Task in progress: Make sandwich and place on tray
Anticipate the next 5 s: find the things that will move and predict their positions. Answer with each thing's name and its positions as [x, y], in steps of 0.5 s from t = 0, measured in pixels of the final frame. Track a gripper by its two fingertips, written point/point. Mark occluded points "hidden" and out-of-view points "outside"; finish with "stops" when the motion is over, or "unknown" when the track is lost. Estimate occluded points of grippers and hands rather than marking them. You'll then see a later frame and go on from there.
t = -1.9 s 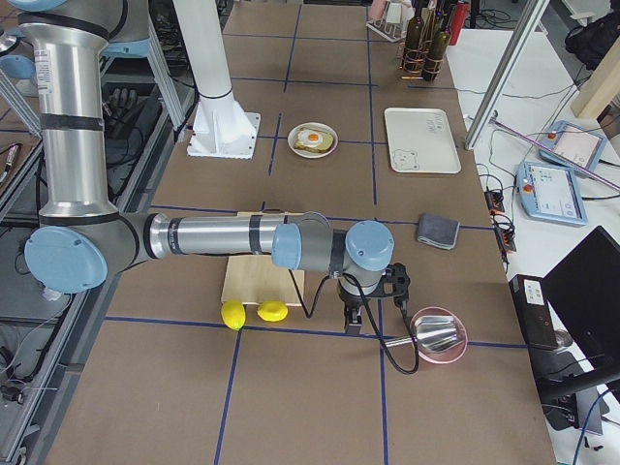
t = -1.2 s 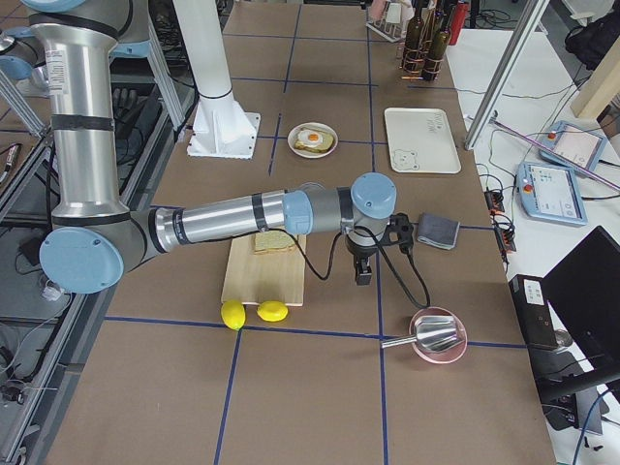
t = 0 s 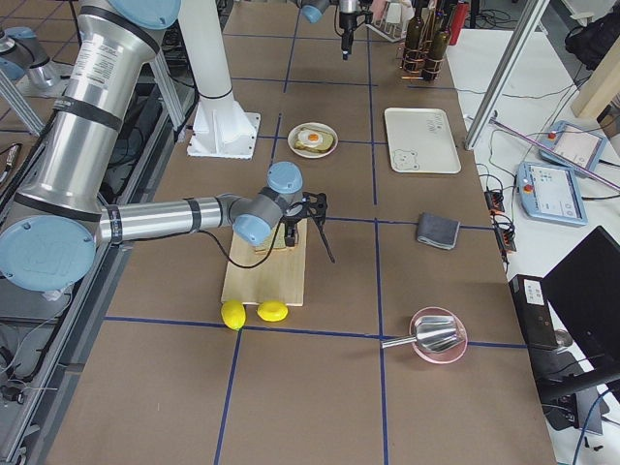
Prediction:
robot's left gripper: [352, 52]/[348, 57] [346, 60]/[343, 64] stops
robot's right gripper: [301, 215]/[298, 241] [285, 222]/[283, 247] [282, 227]/[281, 252] [280, 233]/[278, 256] [278, 237]/[276, 255] [276, 246]/[276, 248] [275, 241]/[275, 242] [277, 223]/[277, 224] [299, 185]/[299, 185] [327, 144]/[327, 145] [323, 128]/[323, 129]

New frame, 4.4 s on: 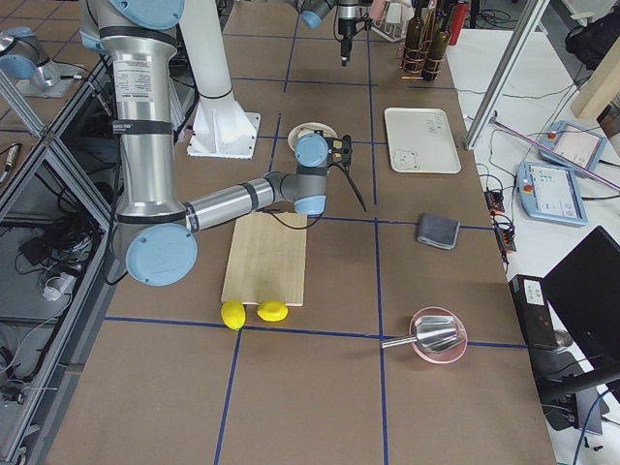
slice of bread: hidden hidden [312, 134] [312, 134] [312, 134] [312, 134] [312, 134] [312, 134] [312, 134] [319, 129] [335, 120]
white plate with egg toast: [313, 140] [313, 140] [313, 140] [313, 140] [313, 140] [313, 140] [313, 140] [313, 140] [313, 140] [320, 136] [335, 128]
robot's left gripper: [348, 63]/[345, 67] [348, 64]/[345, 68] [349, 64]/[346, 68] [349, 64]/[346, 69] [348, 75]/[345, 79] [332, 98]/[331, 102] [321, 116]/[320, 119] [318, 124]/[317, 127] [317, 128]/[316, 129] [317, 128]/[317, 128] [331, 116]/[331, 117]
robot's right gripper: [323, 150]/[323, 151] [326, 129]/[326, 129] [311, 131]/[311, 131] [310, 138]/[310, 138] [318, 131]/[317, 145] [337, 126]/[334, 151] [351, 127]/[346, 153] [355, 127]/[350, 154] [356, 127]/[351, 153] [357, 128]/[352, 155] [359, 133]/[353, 160]

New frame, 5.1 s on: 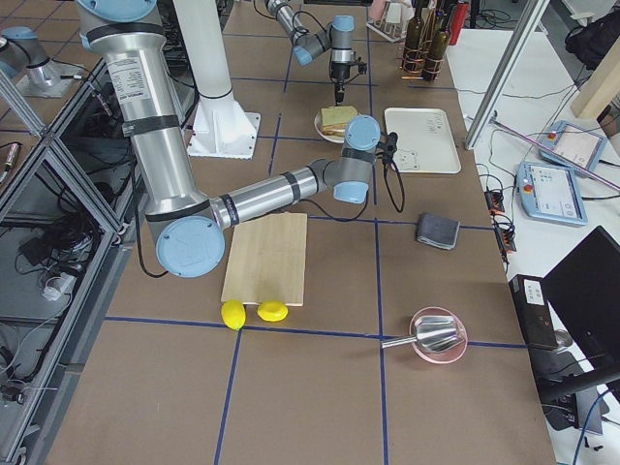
slice of bread: [339, 117] [364, 114] [379, 116] [397, 118] [413, 119] [418, 119] [420, 122] [422, 126] stops
white plate with egg toast: [339, 125] [364, 120] [378, 123] [397, 124] [414, 125] [421, 126] [422, 129] [422, 132] stops
robot's left gripper: [337, 113]/[337, 113] [357, 110]/[357, 110] [367, 112]/[367, 112] [378, 116]/[379, 116] [394, 118]/[395, 118] [400, 120]/[401, 120] [401, 123]/[403, 123] [398, 121]/[408, 121] [393, 106]/[404, 108] [377, 80]/[386, 85] [377, 46]/[379, 56]
robot's right gripper: [359, 134]/[353, 161] [360, 140]/[353, 168] [375, 157]/[372, 185] [383, 189]/[387, 217] [386, 212]/[392, 240] [386, 225]/[393, 254] [386, 228]/[392, 257] [386, 229]/[392, 259] [382, 236]/[387, 266] [353, 262]/[358, 293] [338, 288]/[345, 321]

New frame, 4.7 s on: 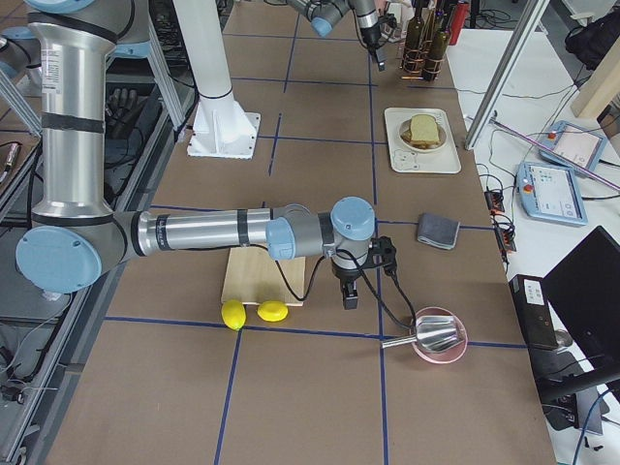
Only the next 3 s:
robot's left gripper: [376, 65]/[382, 72] [378, 34]/[378, 44] [376, 7]/[371, 18] outside/[356, 2] outside stops
robot's right gripper: [343, 272]/[348, 303] [338, 295]/[345, 328] [337, 296]/[344, 330] [340, 282]/[344, 316] [337, 283]/[339, 317] [335, 291]/[335, 327] [335, 296]/[332, 331]

